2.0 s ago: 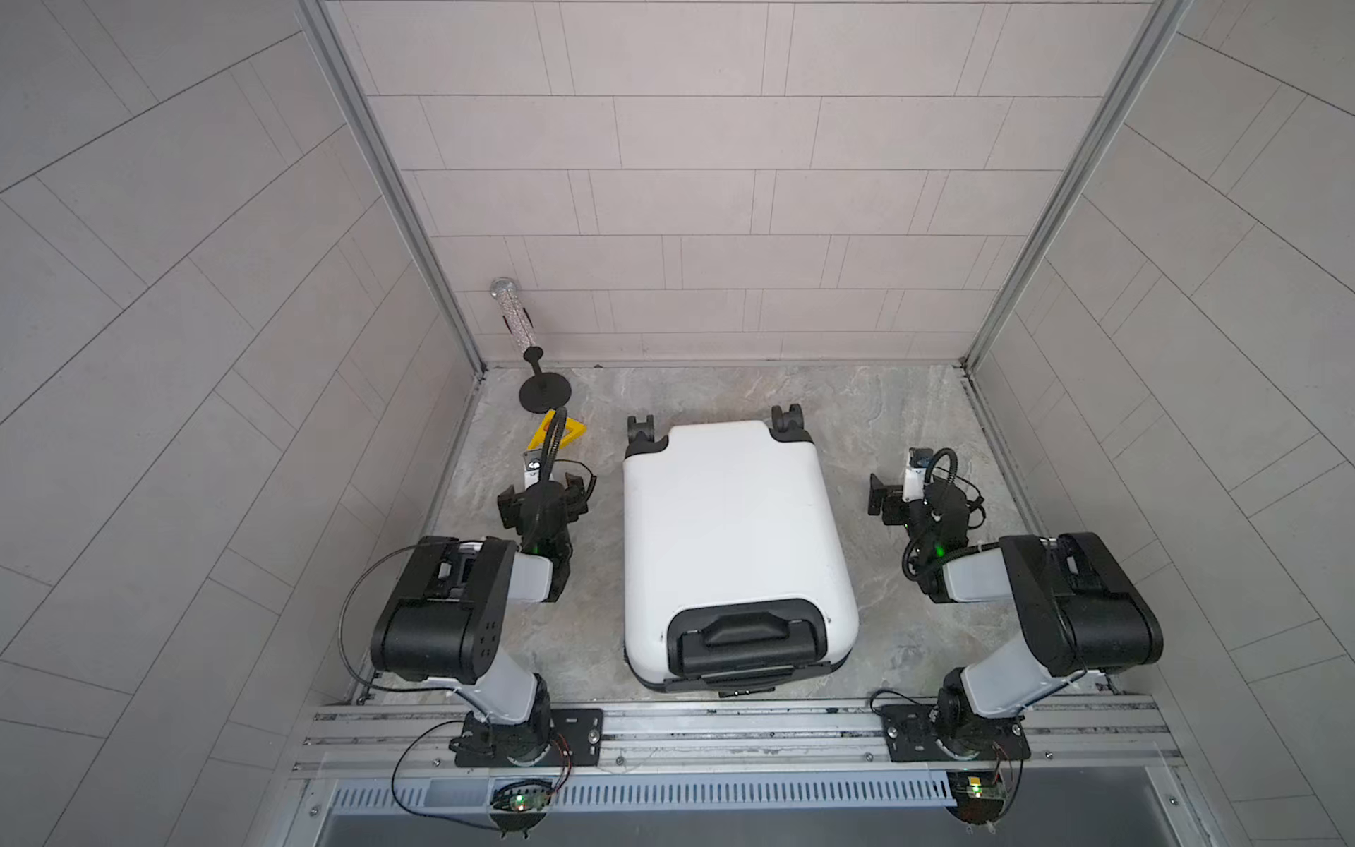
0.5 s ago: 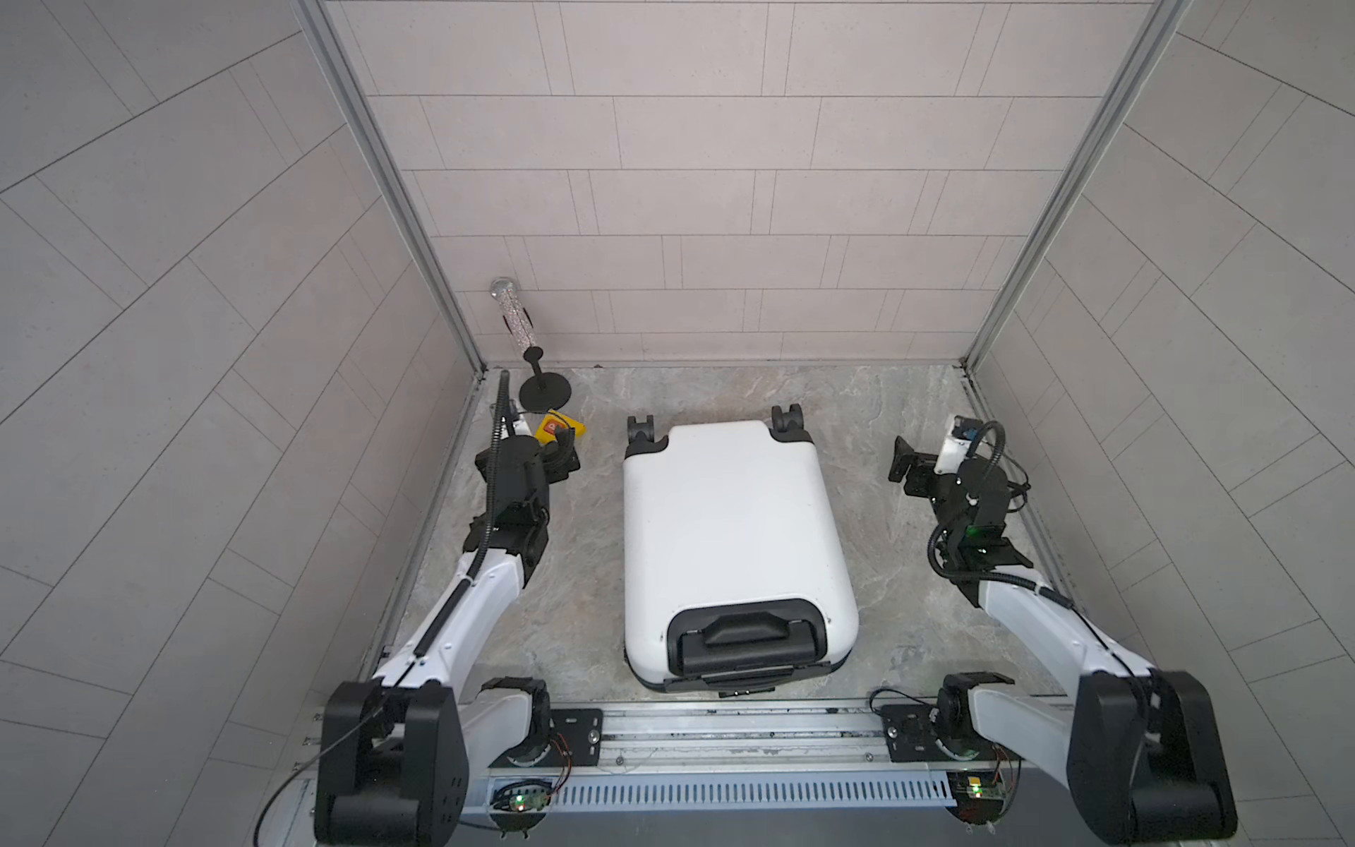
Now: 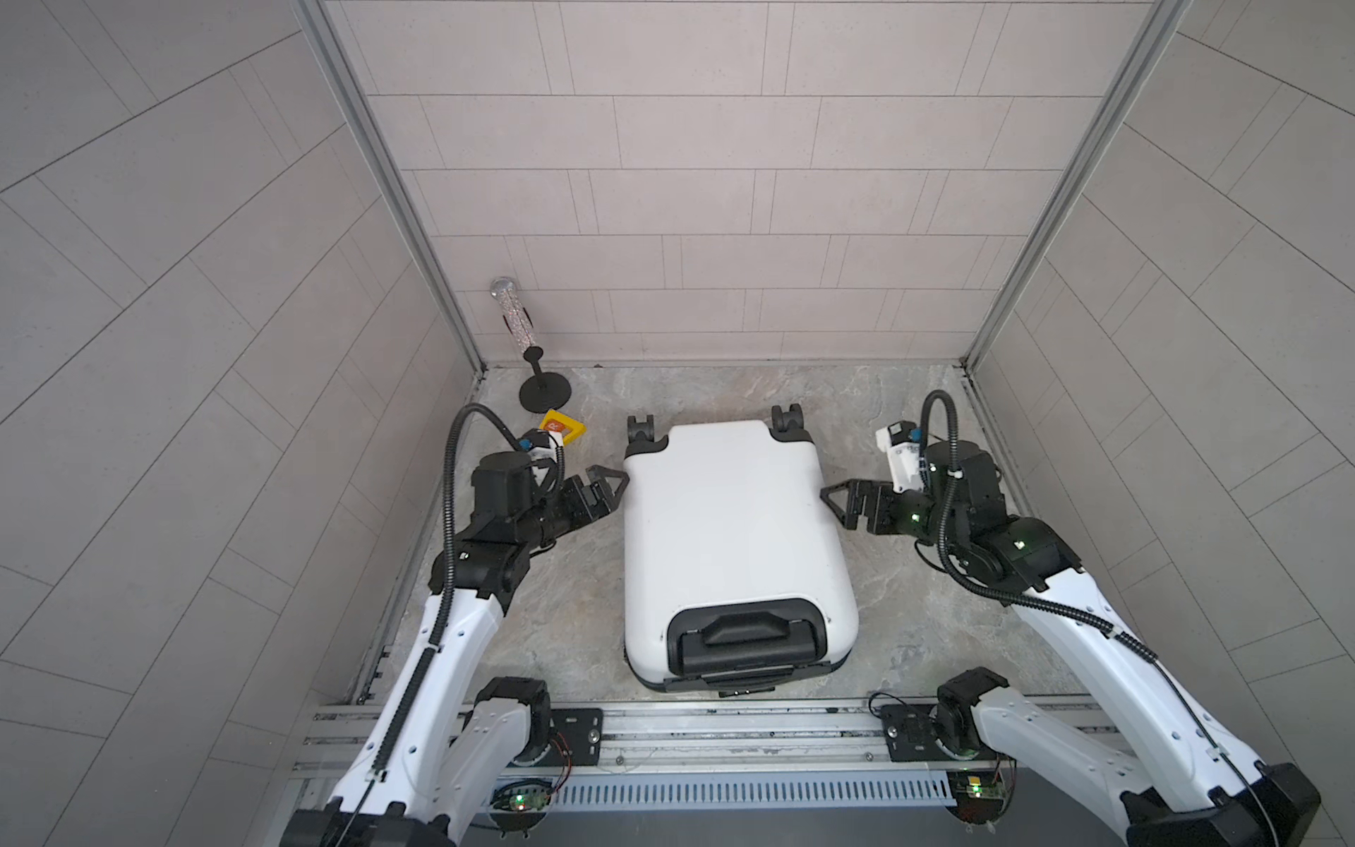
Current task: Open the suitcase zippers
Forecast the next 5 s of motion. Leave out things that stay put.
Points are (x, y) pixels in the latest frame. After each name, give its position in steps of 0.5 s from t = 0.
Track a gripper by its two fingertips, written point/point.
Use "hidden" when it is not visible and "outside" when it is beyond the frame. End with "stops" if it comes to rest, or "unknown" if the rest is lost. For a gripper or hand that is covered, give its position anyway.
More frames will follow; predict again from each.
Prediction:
white hard-shell suitcase: (735, 555) (733, 555) (717, 495) (717, 473) (720, 469) (730, 466) (730, 466) (730, 466) (757, 458) (771, 457) (773, 457)
left gripper: (629, 479)/(622, 493) (652, 502)/(631, 521) (645, 449)/(629, 475) (642, 450)/(630, 474) (658, 455)/(641, 479) (668, 447)/(649, 472) (664, 455)/(646, 479) (660, 460)/(644, 482) (663, 508)/(644, 506) (687, 552)/(673, 538) (703, 561)/(692, 548)
right gripper: (819, 493)/(830, 508) (798, 536)/(821, 551) (774, 458)/(797, 473) (772, 448)/(799, 464) (789, 531)/(813, 545) (751, 539)/(776, 539) (736, 543)/(762, 543) (733, 544)/(758, 544) (778, 521)/(803, 516) (803, 514)/(829, 508) (806, 514)/(832, 507)

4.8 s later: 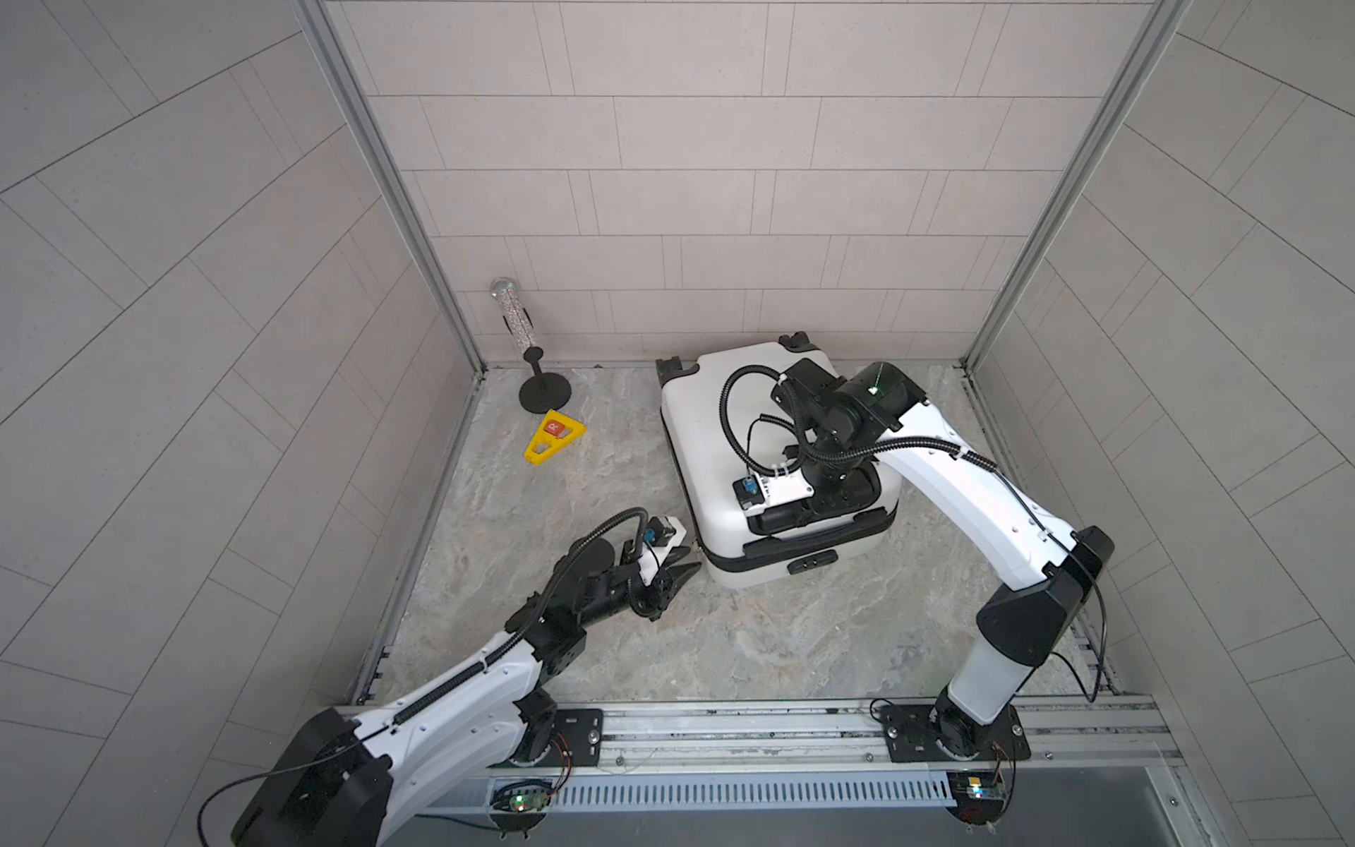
left gripper: (703, 563)/(690, 548) (704, 558)/(695, 548) (701, 553)/(695, 548) (705, 551)/(701, 546) (737, 553)/(731, 547) (774, 568)/(765, 556) (741, 554)/(726, 543) (671, 515)/(648, 517) (710, 516)/(688, 510) (732, 554)/(708, 533) (733, 554)/(710, 534)
right gripper: (807, 515)/(832, 508) (805, 512)/(831, 506) (790, 512)/(816, 509) (746, 503)/(771, 510) (705, 473)/(727, 489) (698, 453)/(717, 472) (703, 465)/(724, 483) (709, 485)/(735, 502) (765, 471)/(789, 452) (839, 510)/(864, 494) (848, 528)/(872, 510)

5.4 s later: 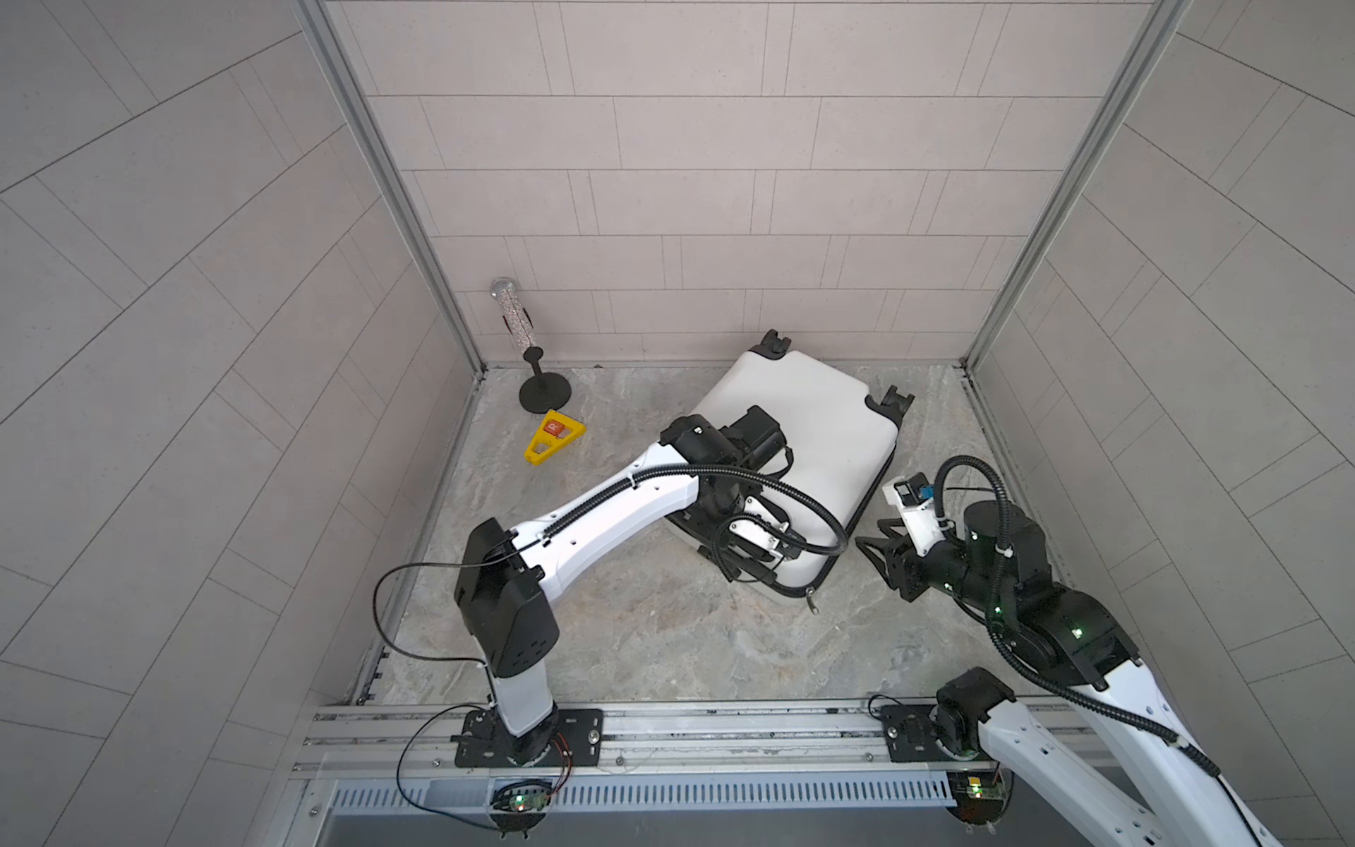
white hard-shell suitcase: (775, 468) (745, 479) (714, 459) (712, 458) (711, 457) (713, 472) (714, 495) stops
left gripper: (733, 555)/(711, 536) (692, 567)/(671, 551) (682, 542)/(658, 531) (682, 540)/(658, 529) (683, 539)/(659, 528) (686, 559)/(663, 549) (689, 590)/(665, 580) (688, 582)/(664, 572) (681, 497)/(658, 490) (670, 433)/(652, 439) (674, 409)/(659, 425)
right gripper: (855, 542)/(879, 523) (824, 563)/(838, 542) (785, 606)/(805, 593) (782, 576)/(790, 570) (792, 559)/(796, 555) (807, 534)/(811, 530) (817, 484)/(819, 480) (826, 450)/(837, 445) (826, 486)/(848, 479) (803, 533)/(825, 525) (774, 558)/(798, 548)

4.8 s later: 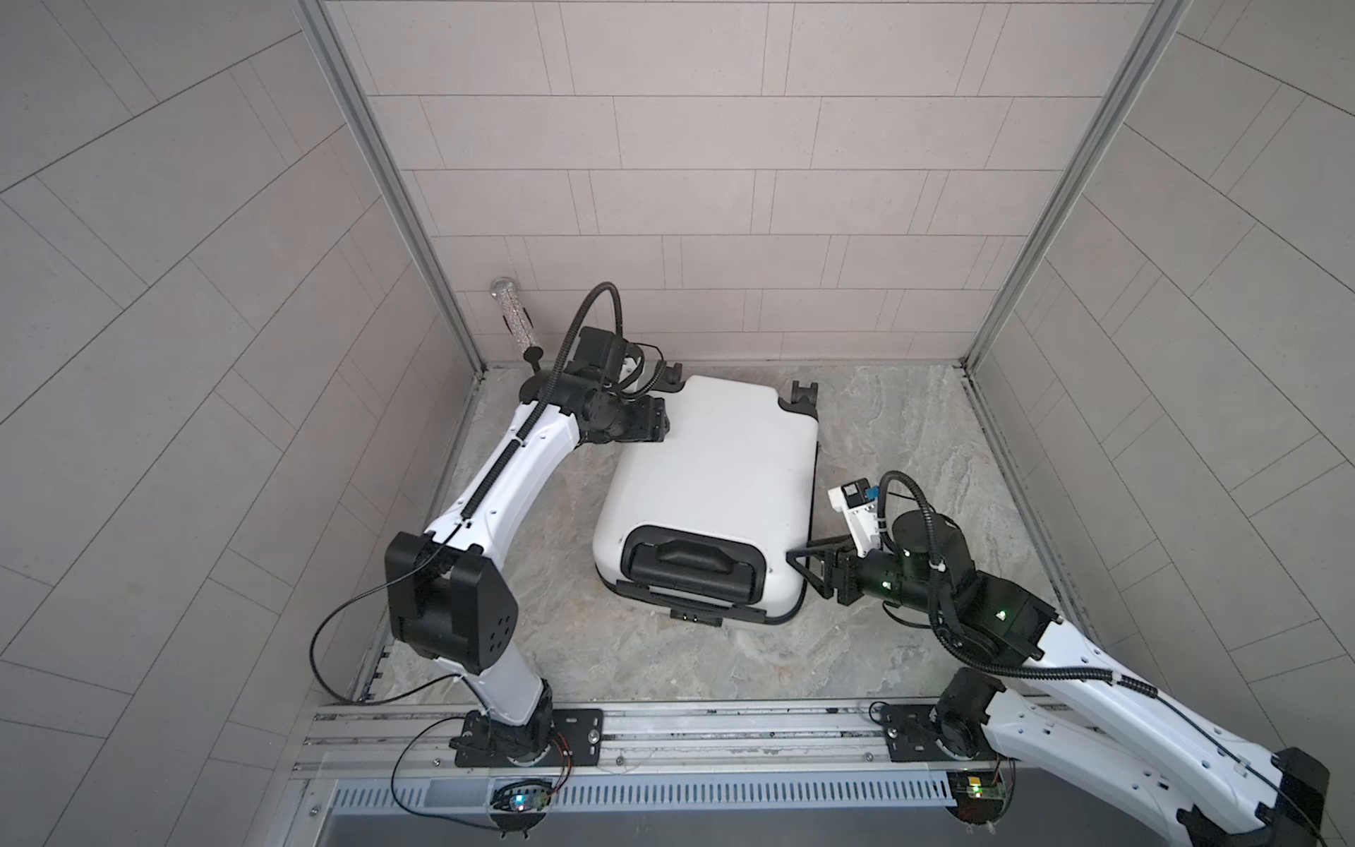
white hard-shell suitcase: (711, 498) (711, 488) (711, 479) (711, 479) (711, 479) (711, 479) (711, 479) (726, 474) stops
left gripper: (665, 419)/(650, 436) (686, 394)/(672, 411) (687, 390)/(674, 409) (626, 435)/(621, 454) (600, 491)/(592, 512) (633, 491)/(610, 521) (641, 493)/(616, 519) (631, 470)/(603, 493) (639, 428)/(611, 445) (712, 426)/(686, 446) (825, 475)/(796, 487)
right gripper: (785, 555)/(807, 546) (755, 560)/(783, 549) (739, 549)/(769, 532) (785, 525)/(814, 509) (801, 522)/(829, 503) (805, 527)/(832, 508) (819, 523)/(849, 510) (847, 519)/(874, 515) (855, 521)/(878, 515) (866, 523)/(893, 518) (874, 536)/(904, 530)

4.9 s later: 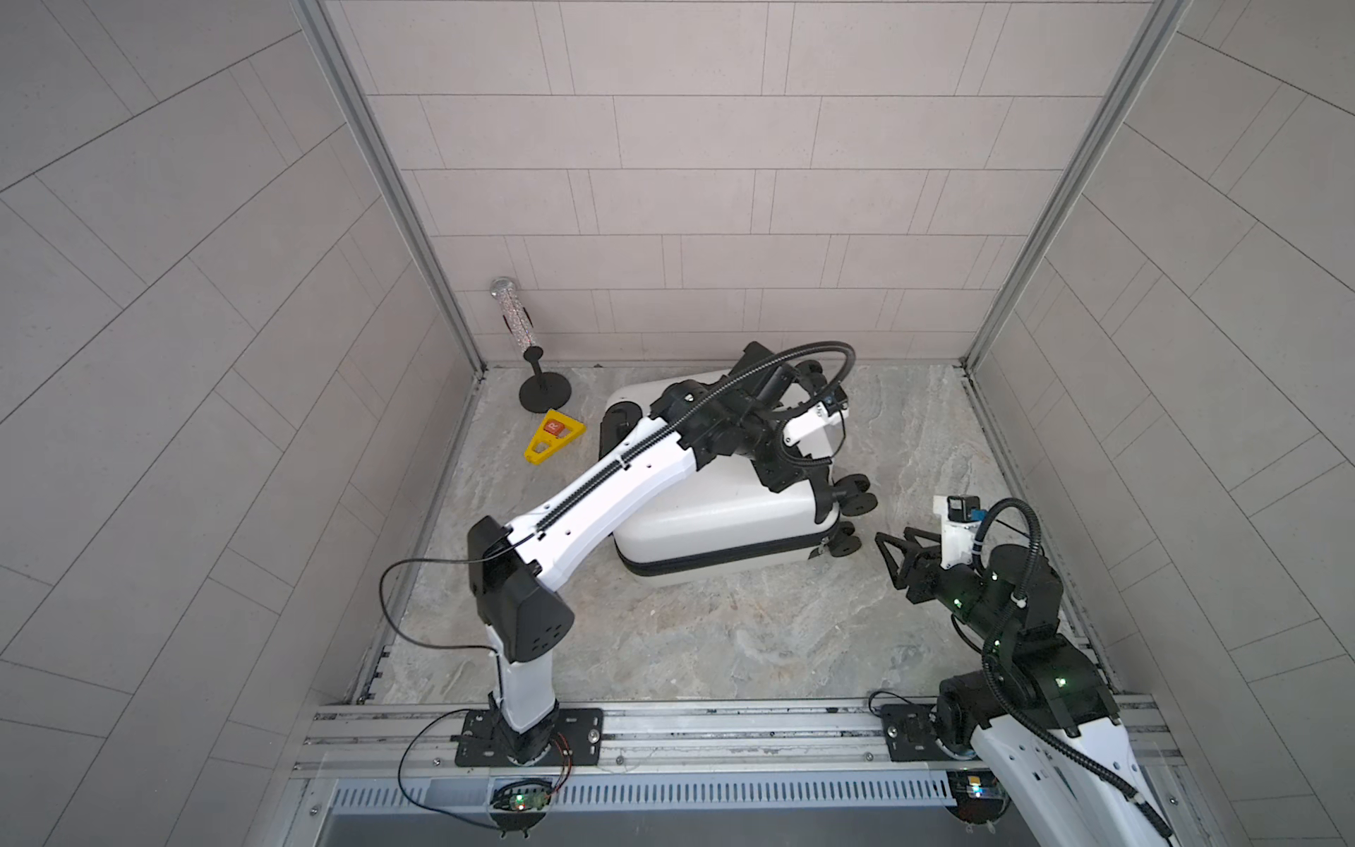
white hard-shell suitcase: (720, 470) (720, 470) (719, 470) (712, 470) (695, 467) stops
left gripper: (817, 470)/(790, 483) (861, 498)/(828, 511) (856, 504)/(828, 514) (839, 513)/(816, 522) (821, 518)/(797, 525) (810, 518)/(787, 524) (807, 503)/(784, 511) (816, 483)/(792, 494) (817, 479)/(794, 489) stops
right gripper: (874, 536)/(904, 529) (874, 540)/(903, 534) (870, 540)/(897, 536) (868, 540)/(895, 535) (865, 538)/(891, 533) (864, 535)/(889, 528) (847, 541)/(869, 531) (810, 552)/(834, 535) (797, 529)/(819, 514) (802, 515)/(811, 508) (807, 512)/(813, 508)

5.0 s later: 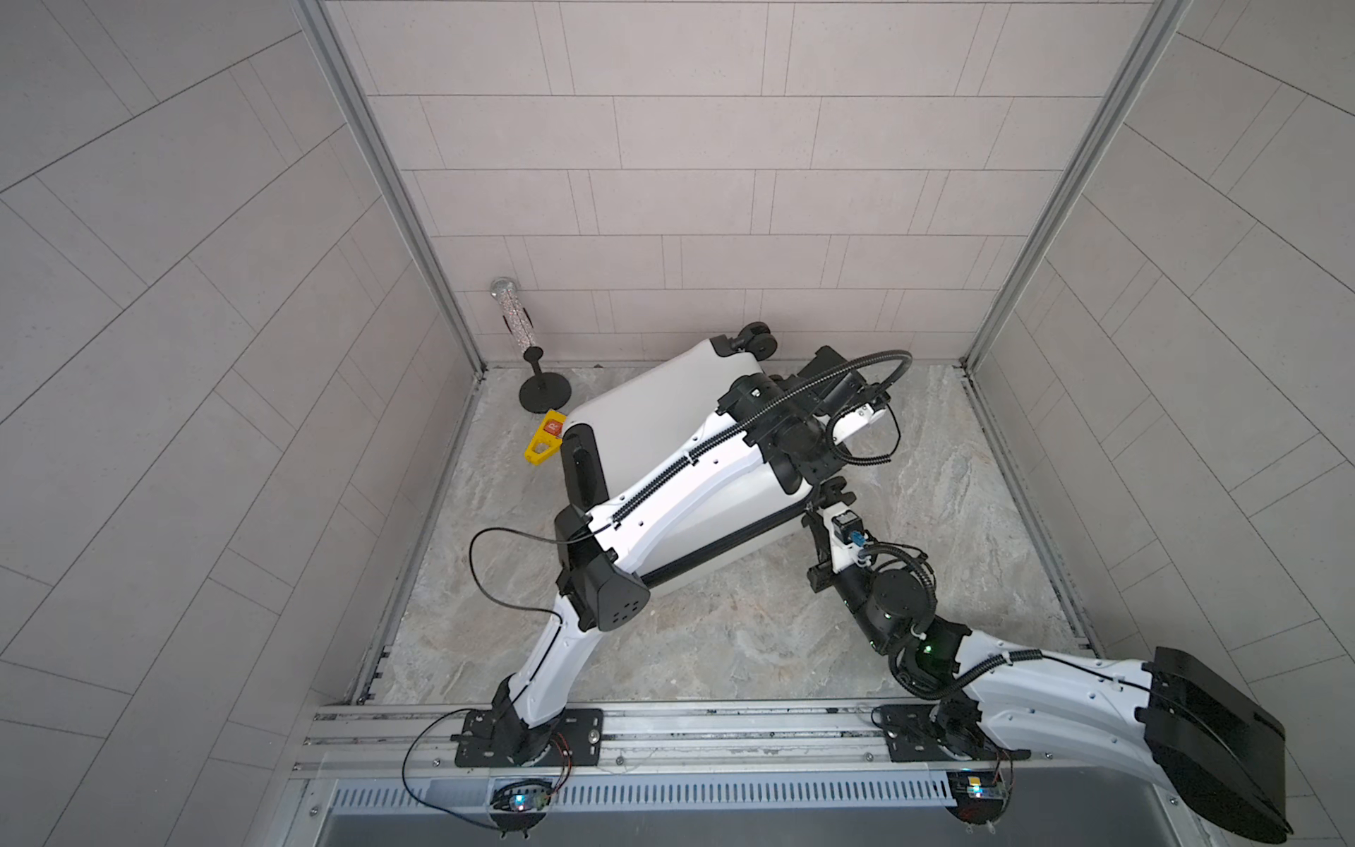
white hard-shell suitcase: (694, 464) (690, 466) (686, 476) (676, 493) (665, 504) (665, 506) (669, 523) stops
left gripper: (815, 472)/(792, 483) (809, 474)/(785, 485) (794, 503)/(769, 511) (775, 546)/(750, 547) (758, 576)/(733, 572) (760, 589)/(735, 582) (752, 623)/(726, 612) (762, 612)/(737, 603) (788, 599)/(752, 597) (741, 468)/(714, 502) (718, 464)/(701, 498)
right gripper: (807, 512)/(813, 508) (815, 493)/(821, 489) (826, 493)/(832, 488) (822, 478)/(828, 472) (807, 464)/(813, 459) (798, 451)/(807, 445) (811, 432)/(824, 428) (843, 443)/(857, 438) (855, 462)/(874, 453) (805, 502)/(821, 483) (790, 563)/(802, 525)

